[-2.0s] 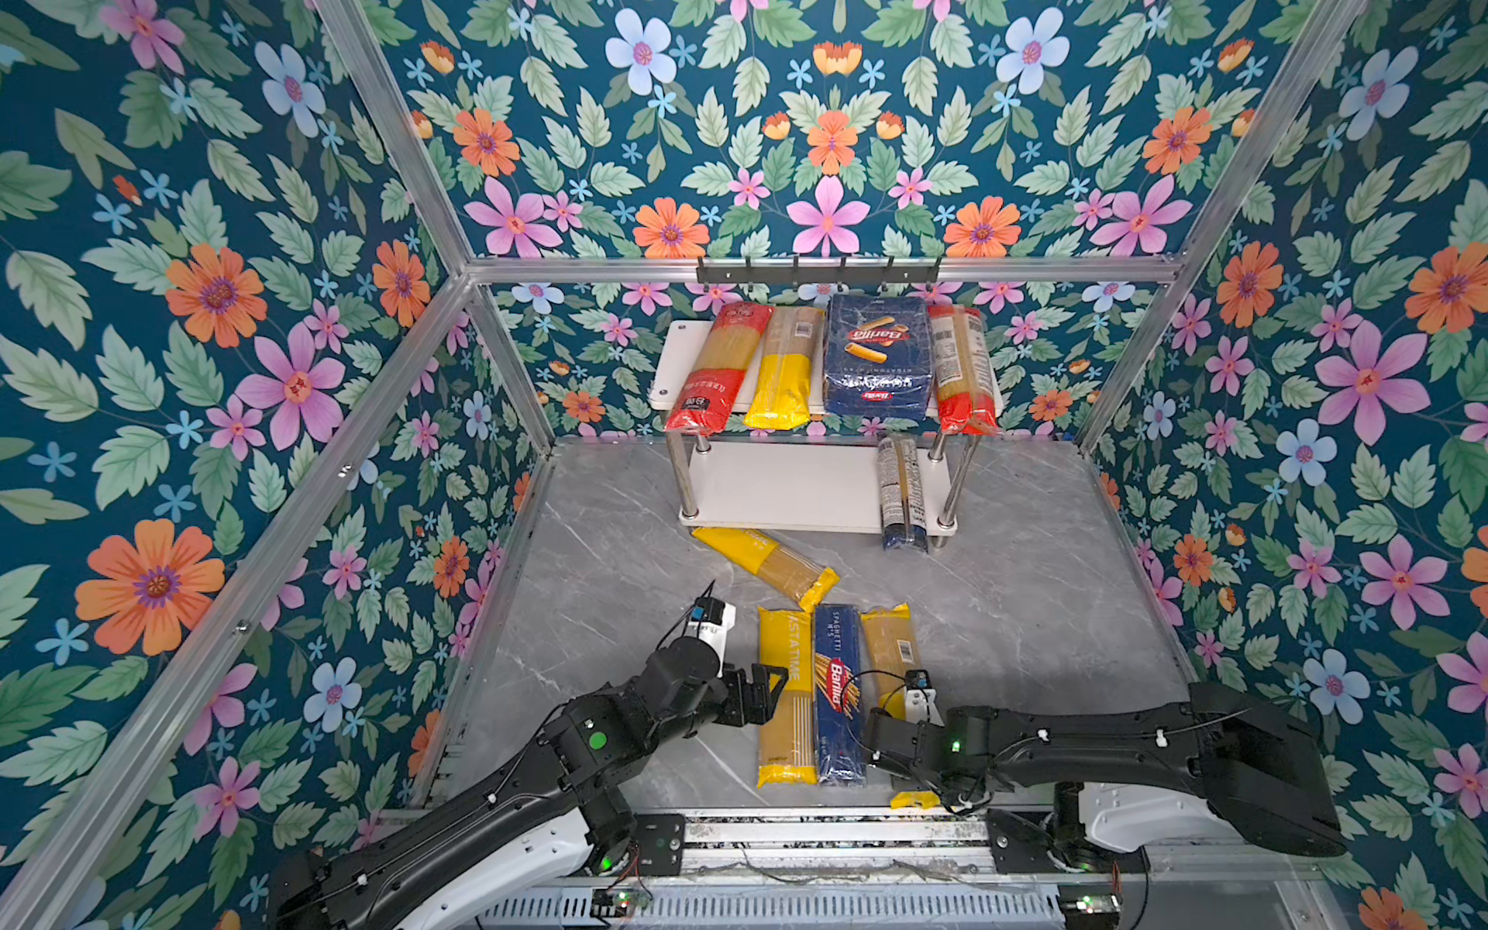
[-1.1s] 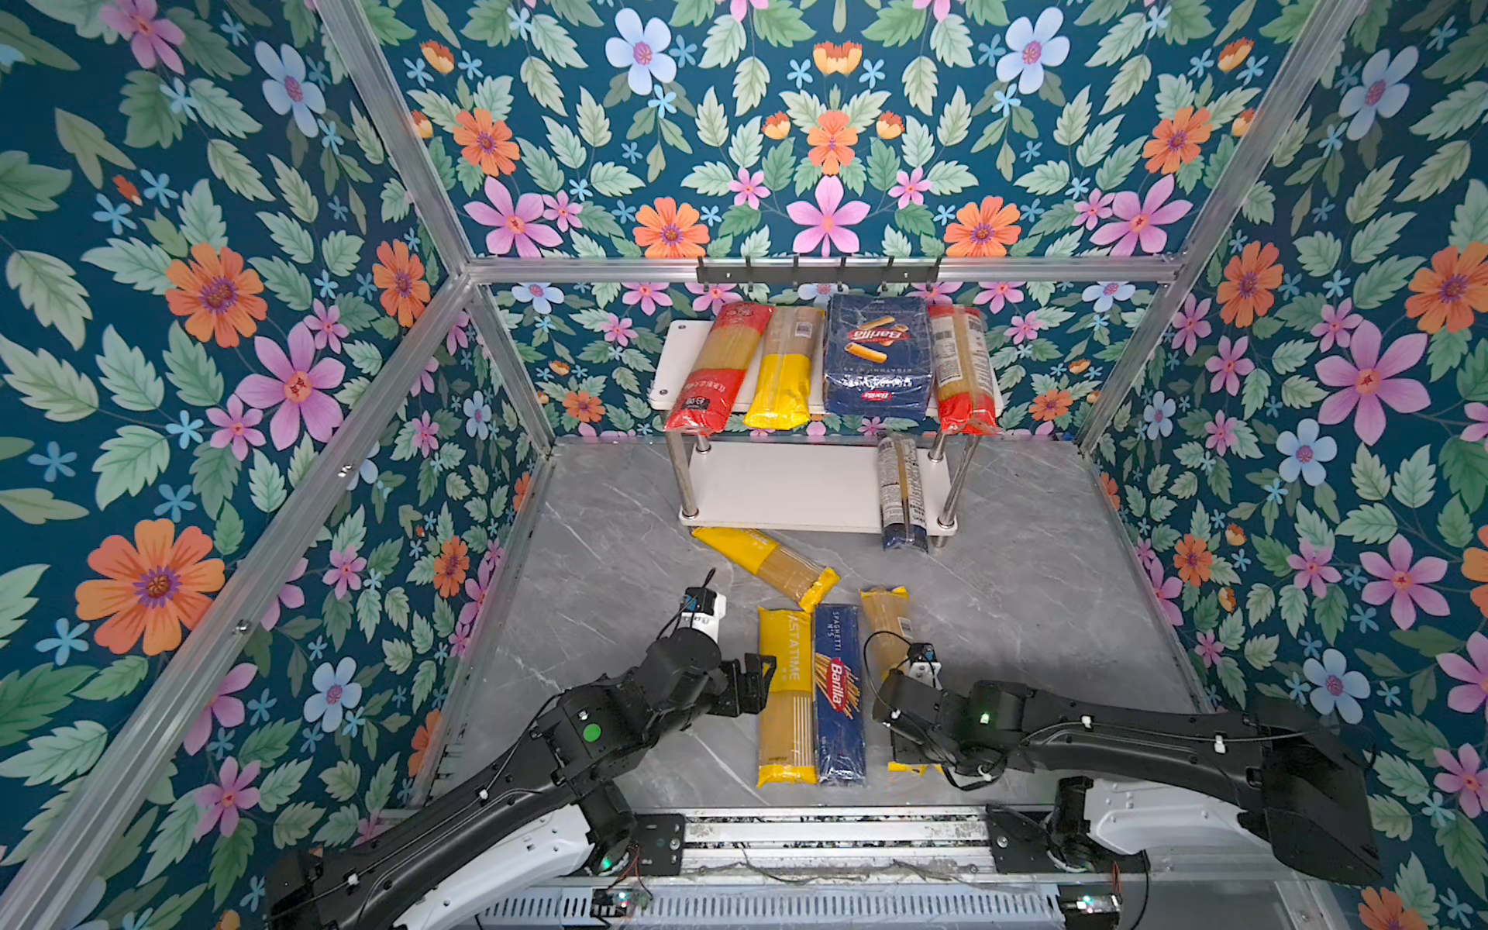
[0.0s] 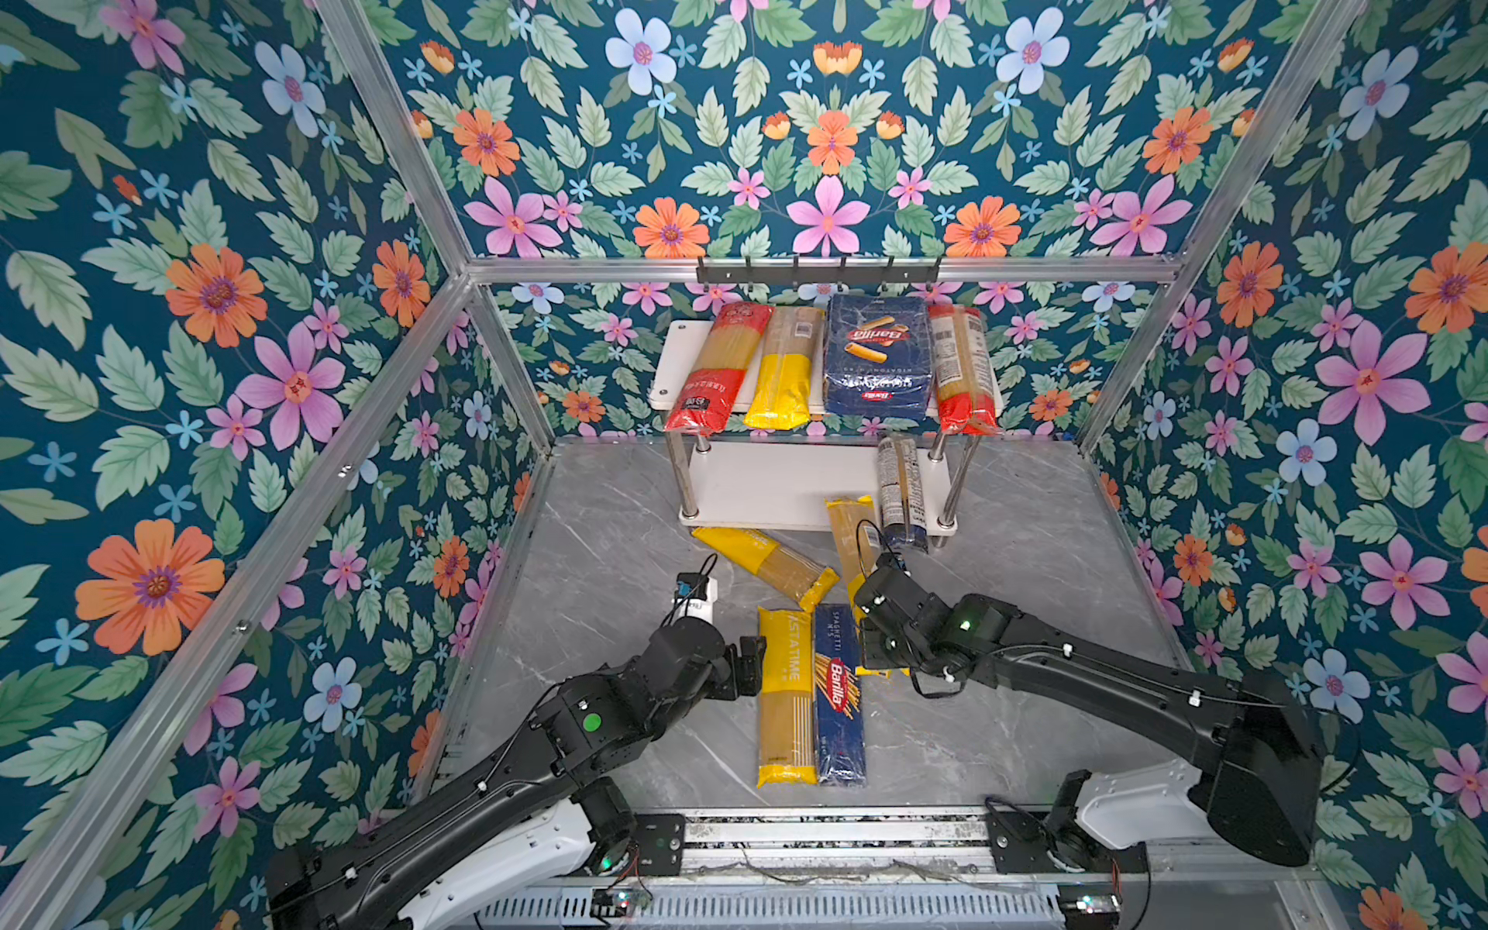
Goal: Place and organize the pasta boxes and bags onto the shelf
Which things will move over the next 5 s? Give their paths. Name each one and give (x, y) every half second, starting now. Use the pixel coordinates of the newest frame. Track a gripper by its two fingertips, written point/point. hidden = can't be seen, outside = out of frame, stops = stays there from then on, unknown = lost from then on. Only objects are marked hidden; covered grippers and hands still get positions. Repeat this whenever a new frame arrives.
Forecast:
yellow spaghetti bag: (865, 584) (858, 525) (858, 502) stops
robot's left gripper: (707, 640)/(765, 643) (686, 623)/(748, 627) (679, 613)/(744, 617) (684, 606)/(748, 612) (683, 604)/(746, 609) (679, 606)/(742, 611) (664, 616)/(729, 618) (667, 647)/(727, 641) (685, 671)/(737, 662) (704, 681)/(753, 674) (708, 671)/(758, 664)
robot's right gripper: (866, 638)/(881, 637) (855, 572)/(870, 573) (857, 544)/(871, 545) (853, 532)/(866, 534) (843, 522)/(874, 526) (838, 522)/(884, 529) (833, 537)/(881, 542) (836, 602)/(889, 599) (845, 685)/(901, 675) (838, 726)/(895, 717) (818, 752)/(873, 742)

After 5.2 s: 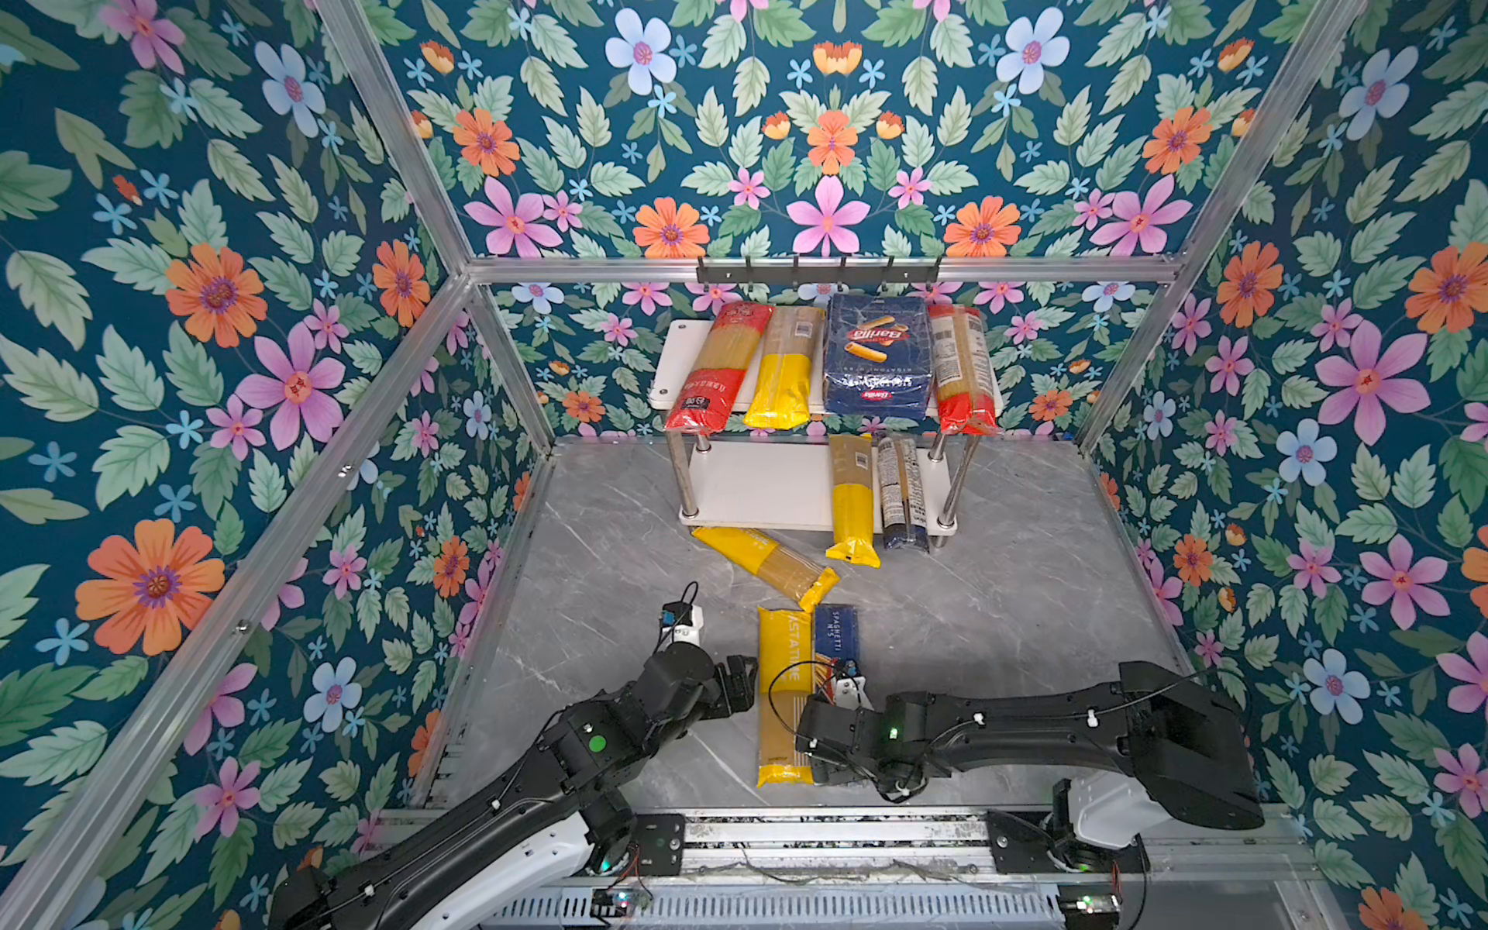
blue Barilla spaghetti box: (839, 693) (840, 693) (842, 691) (848, 691) (862, 697) (871, 686) (860, 648) (844, 576) (828, 517) (818, 486) (809, 486)
robot's left gripper: (706, 670)/(757, 664) (700, 671)/(751, 665) (700, 665)/(757, 661) (706, 657)/(764, 654) (705, 651)/(762, 646) (703, 647)/(761, 642) (696, 646)/(754, 641) (689, 644)/(749, 639) (682, 628)/(746, 625) (675, 615)/(740, 614) (669, 611)/(734, 610)
robot's right gripper: (817, 755)/(873, 745) (821, 758)/(876, 750) (832, 742)/(880, 739) (845, 742)/(874, 740) (861, 752)/(885, 751) (868, 743)/(889, 742) (861, 706)/(882, 705) (852, 620)/(873, 622) (827, 553)/(847, 556) (811, 516)/(830, 520) (798, 504)/(825, 511)

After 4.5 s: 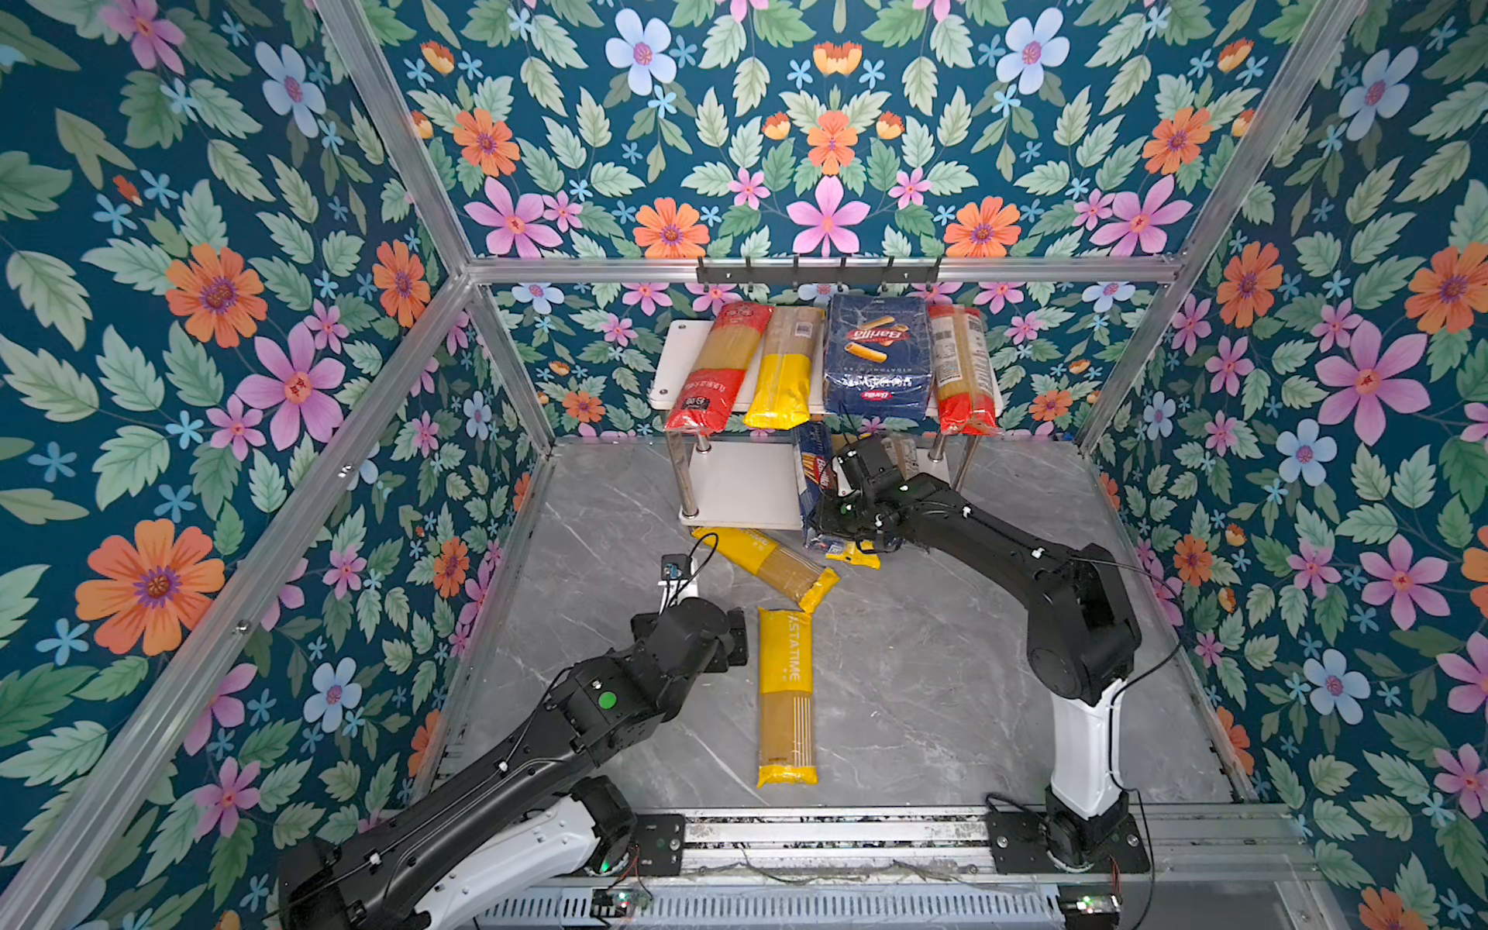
robot's left gripper: (675, 615)/(740, 614) (669, 611)/(734, 610) (663, 611)/(729, 609) (662, 612)/(728, 609) (661, 626)/(725, 621) (679, 675)/(738, 668) (731, 707)/(792, 710) (750, 718)/(810, 723) (759, 722)/(816, 728) (774, 721)/(792, 722) (755, 730)/(772, 731)
robot's right gripper: (811, 516)/(830, 520) (798, 504)/(825, 511) (794, 498)/(822, 506) (792, 500)/(829, 511) (788, 529)/(827, 539) (818, 608)/(863, 607) (894, 654)/(942, 655) (916, 668)/(966, 670) stops

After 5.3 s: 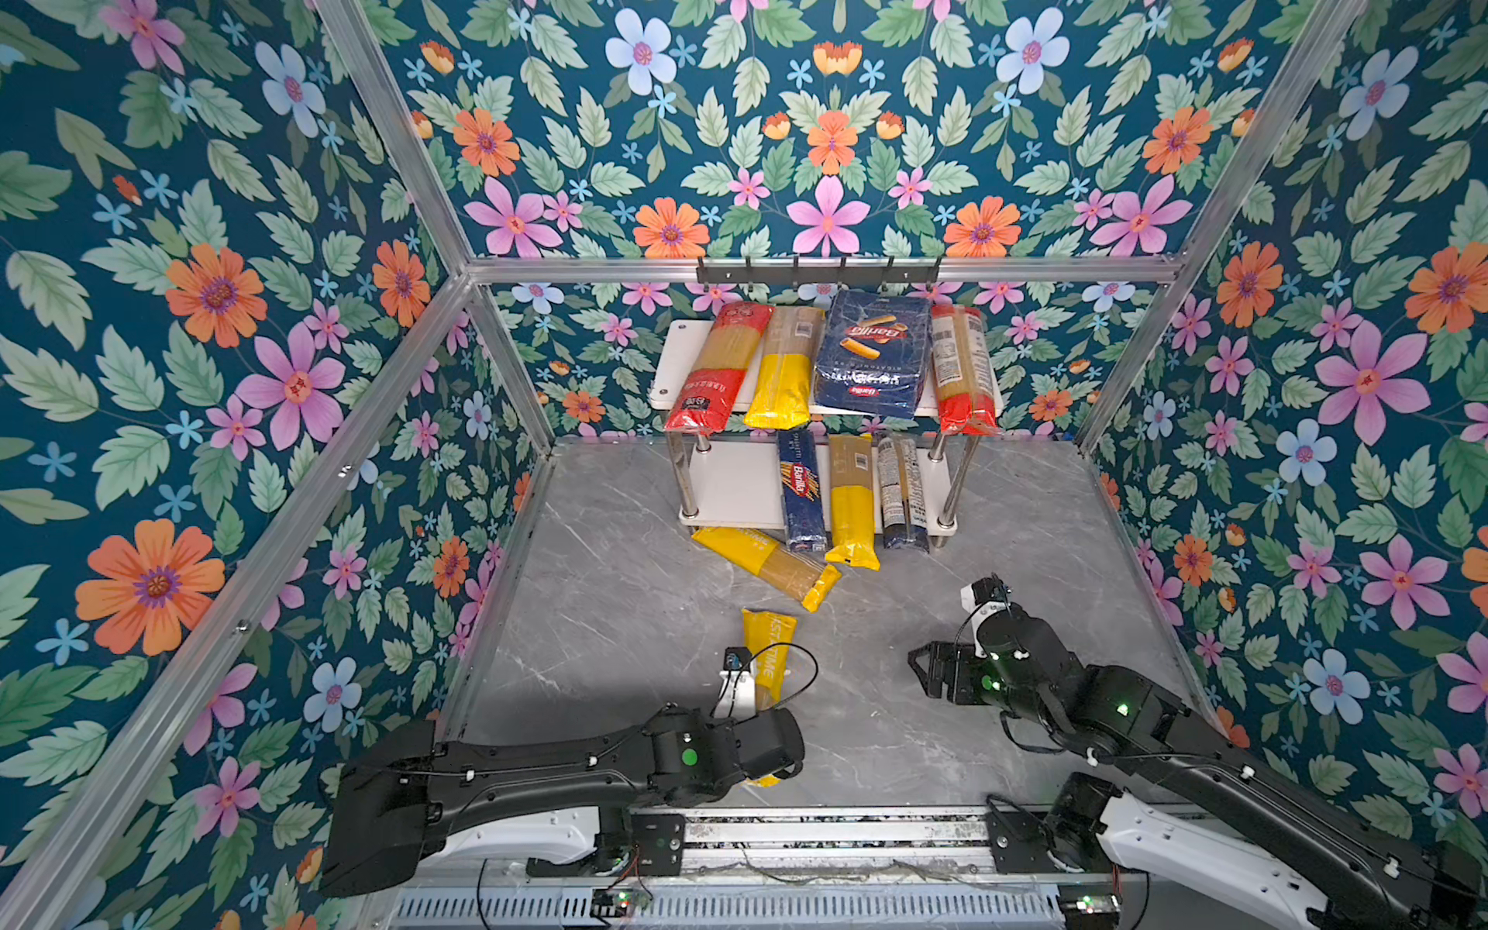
yellow spaghetti bag: (763, 697) (746, 660) (721, 618) (735, 572) (745, 537) (754, 509) (762, 491) (771, 481) stops
robot's left gripper: (749, 721)/(766, 722) (740, 698)/(757, 698) (709, 648)/(726, 646) (732, 600)/(748, 599) (739, 556)/(754, 555) (750, 521)/(764, 520) (752, 501)/(766, 500) (769, 487)/(782, 485) (776, 490)/(789, 488) (757, 506)/(796, 501) (745, 520)/(798, 514)
robot's right gripper: (910, 658)/(959, 661) (901, 651)/(950, 652) (901, 646)/(949, 648) (917, 636)/(966, 639) (928, 632)/(978, 635) (944, 617)/(996, 625) (955, 606)/(1005, 617) stops

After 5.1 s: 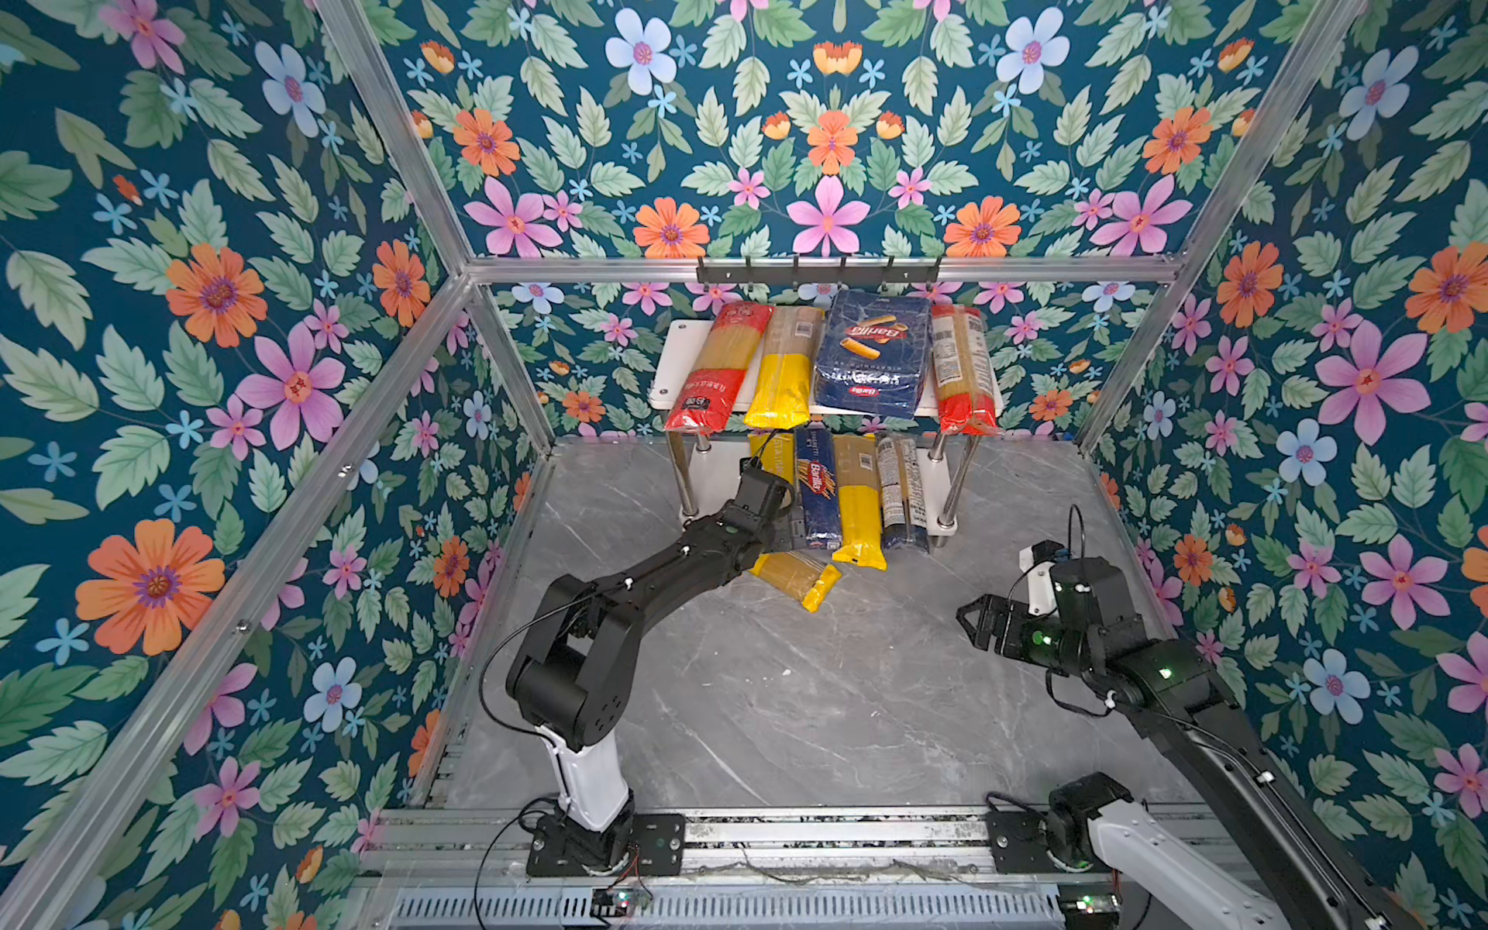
yellow spaghetti bag: (767, 563) (767, 563) (767, 563) (767, 563) (767, 563) (767, 563) (766, 567) (758, 578) (741, 593) stops
robot's left gripper: (743, 527)/(796, 522) (733, 587)/(790, 581) (692, 643)/(742, 630) (675, 643)/(734, 627) (658, 638)/(719, 622) (650, 635)/(712, 620) (647, 637)/(709, 622) (641, 641)/(703, 625) (628, 650)/(690, 630) (636, 654)/(698, 634) (697, 634)/(754, 618)
robot's right gripper: (959, 613)/(1008, 626) (939, 657)/(989, 665) (892, 655)/(937, 658) (829, 607)/(860, 611) (802, 604)/(836, 608) (797, 596)/(828, 600) (804, 606)/(819, 608) (791, 631)/(798, 631) (734, 676)/(744, 675) (766, 684)/(807, 675) (862, 676)/(914, 672)

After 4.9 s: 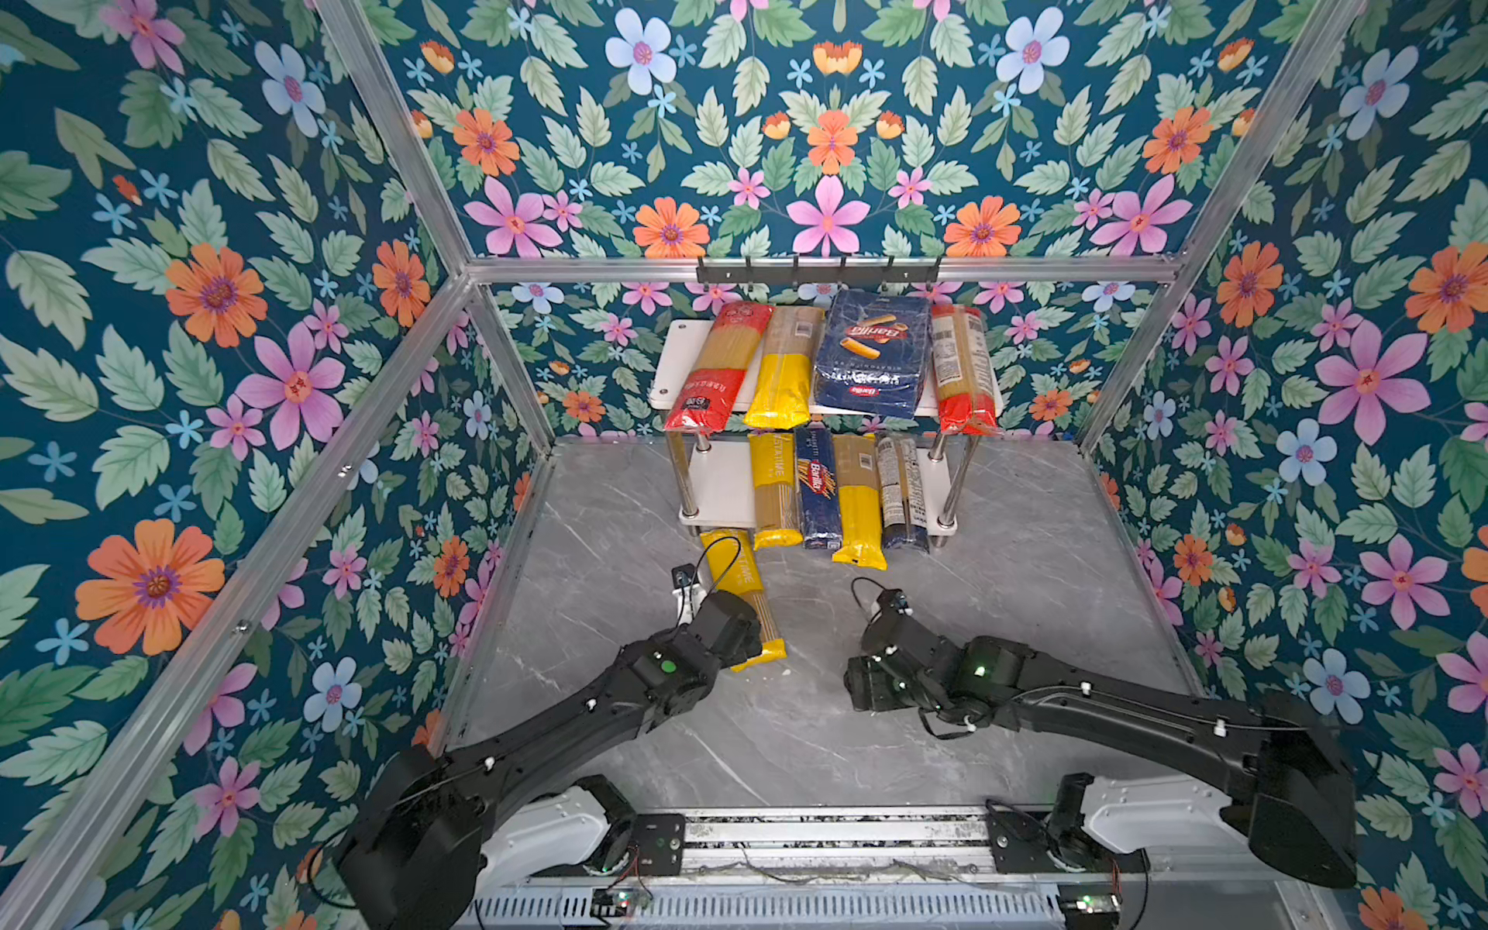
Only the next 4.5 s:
yellow spaghetti bag: (742, 595) (742, 595) (742, 595) (742, 595) (725, 617) (725, 597) (726, 553) (727, 518) (733, 497) (736, 484)
robot's left gripper: (687, 636)/(745, 620) (718, 637)/(774, 625) (727, 635)/(781, 626) (742, 626)/(757, 624) (721, 650)/(738, 647) (714, 632)/(732, 630) (722, 589)/(740, 589) (714, 548)/(731, 548) (728, 520)/(744, 520) (728, 502)/(744, 502)
robot's right gripper: (846, 681)/(897, 675) (887, 671)/(941, 669) (892, 661)/(947, 660) (895, 653)/(951, 653) (881, 646)/(937, 645) (869, 637)/(923, 635) (881, 625)/(935, 623) (892, 621)/(947, 622) (898, 613)/(952, 615) (904, 600)/(958, 605)

